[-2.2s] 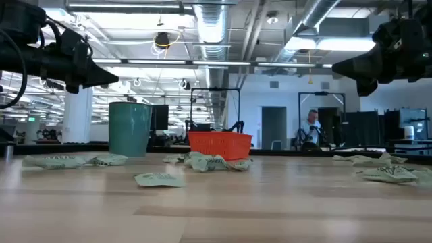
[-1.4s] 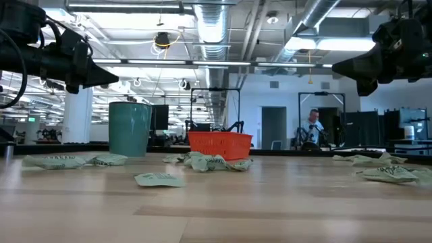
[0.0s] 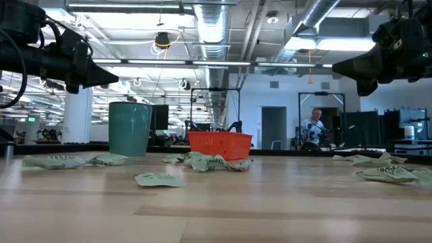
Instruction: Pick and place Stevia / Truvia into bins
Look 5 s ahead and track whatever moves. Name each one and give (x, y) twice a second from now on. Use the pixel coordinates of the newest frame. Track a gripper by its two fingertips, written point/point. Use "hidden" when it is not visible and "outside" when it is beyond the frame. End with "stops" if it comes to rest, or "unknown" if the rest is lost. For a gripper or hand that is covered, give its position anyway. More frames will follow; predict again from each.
robot's left gripper: (118, 80)/(118, 80) (118, 79)/(118, 79) (119, 68)/(119, 68) (119, 64)/(119, 64) (120, 65)/(120, 65) (117, 34)/(117, 34) (133, 7)/(133, 7) (195, 67)/(193, 66) (211, 124)/(205, 125) (213, 144)/(206, 148) (212, 137)/(206, 143)
robot's right gripper: (332, 71)/(332, 71) (330, 67)/(330, 67) (339, 23)/(339, 23) (331, 40)/(331, 40) (328, 85)/(328, 85) (355, 123)/(355, 123) (340, 113)/(340, 113) (343, 111)/(343, 111) stops

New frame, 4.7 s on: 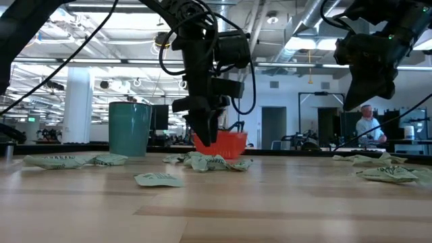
red plastic basket: (220, 144) (222, 145) (224, 145) (225, 146) (230, 144) (257, 131) (263, 135) (261, 144) stops
robot's left gripper: (214, 142)/(208, 146) (219, 134)/(214, 141) (222, 136)/(218, 142) (222, 141)/(219, 146) (228, 142)/(228, 143) (260, 124)/(260, 124) (262, 126)/(262, 126) (260, 143)/(259, 143) (261, 141)/(260, 142) (241, 104)/(235, 103) (199, 98)/(192, 96)
robot's right gripper: (345, 110)/(345, 110) (345, 110)/(345, 110) (345, 110)/(345, 110) (345, 110)/(345, 110) (345, 110)/(345, 110) (357, 113)/(357, 113) (369, 113)/(369, 113) (375, 128)/(375, 128) (378, 132)/(378, 132) (379, 132)/(379, 132) (370, 133)/(375, 136)

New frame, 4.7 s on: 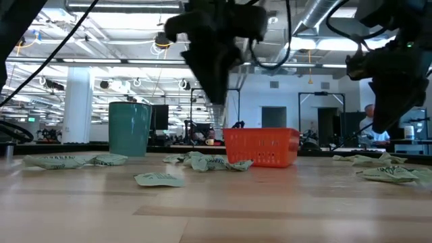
green sweetener packet: (372, 163) (372, 163) (372, 163) (368, 158) (351, 138) (323, 109) hidden hidden hidden hidden hidden
green sweetener packet: (107, 160) (107, 160) (107, 160) (107, 160) (107, 160) (107, 160) (107, 160) (107, 160) (105, 160) (104, 160) (153, 116)
robot's left gripper: (216, 104)/(209, 103) (187, 85)/(181, 84) (169, 74)/(167, 71) (163, 87)/(159, 83) (165, 84)/(162, 80) (160, 88)/(156, 84) (154, 130)/(149, 131) (119, 148)/(115, 146) (108, 161)/(103, 160) (107, 167)/(102, 167) (136, 142)/(135, 142)
robot's right gripper: (375, 131)/(377, 133) (368, 134)/(372, 136) (374, 155)/(377, 155) (378, 168)/(381, 167) (370, 162)/(370, 162) (322, 108)/(322, 108) (282, 87)/(282, 89) (285, 89)/(285, 94) (289, 92)/(289, 96) stops

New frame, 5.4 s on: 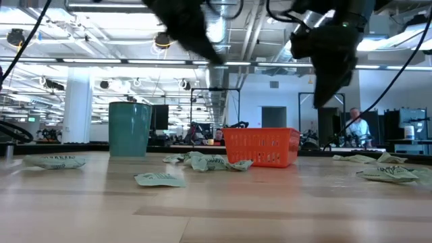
green sweetener packet: (216, 59) (252, 97) hidden hidden hidden hidden hidden hidden hidden hidden hidden
robot's left gripper: (226, 62)/(226, 62) (255, 99)/(255, 99) (259, 110)/(259, 108) (218, 87)/(216, 82) (190, 83)/(186, 81) (187, 78)/(183, 76) (187, 76)/(183, 74) (181, 89)/(176, 89) (177, 99)/(173, 99) (183, 84)/(181, 86) (188, 70)/(187, 71)
robot's right gripper: (318, 107)/(319, 109) (400, 107)/(399, 109) outside outside outside outside outside outside outside outside outside

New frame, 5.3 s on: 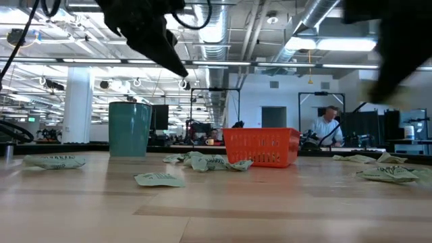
green sweetener packet: (385, 95) (292, 84) hidden hidden hidden hidden hidden hidden hidden hidden hidden
green sweetener packet: (175, 159) (175, 159) (175, 159) (175, 159) (175, 159) (169, 158) (167, 158) (166, 159) (166, 159) (165, 159) (162, 159)
robot's left gripper: (187, 77)/(184, 75) (172, 108)/(168, 109) (176, 112)/(170, 114) (177, 140)/(168, 147) (179, 156)/(170, 162) (170, 157)/(162, 161) (162, 160)/(161, 160) (170, 136)/(170, 136) (169, 141)/(163, 141) (170, 162)/(153, 168) (158, 168)/(152, 169)
robot's right gripper: (367, 101)/(367, 101) (279, 102)/(279, 102) (273, 113)/(275, 115) (325, 74)/(326, 77) (356, 64)/(355, 69) stops

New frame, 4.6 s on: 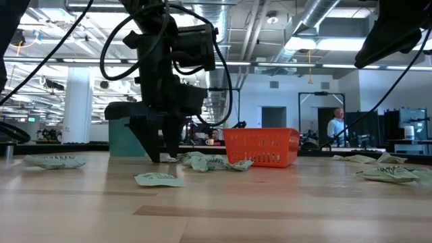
green sweetener packet: (165, 159) (161, 159) (209, 120) (253, 94) (270, 109) hidden hidden hidden hidden hidden hidden
robot's left gripper: (169, 163)/(153, 168) (158, 168)/(154, 168) (176, 138)/(176, 138) (268, 85)/(268, 85) (269, 116)/(269, 116) (251, 95)/(249, 91) (225, 105)/(222, 99) (226, 105)/(223, 100) (215, 109)/(213, 107) (197, 93)/(195, 89) (173, 87)/(169, 82)
robot's right gripper: (358, 62)/(357, 67) (358, 62)/(357, 67) (358, 62)/(358, 67) (389, 64)/(387, 72) outside outside outside outside outside outside (352, 66)/(352, 66)

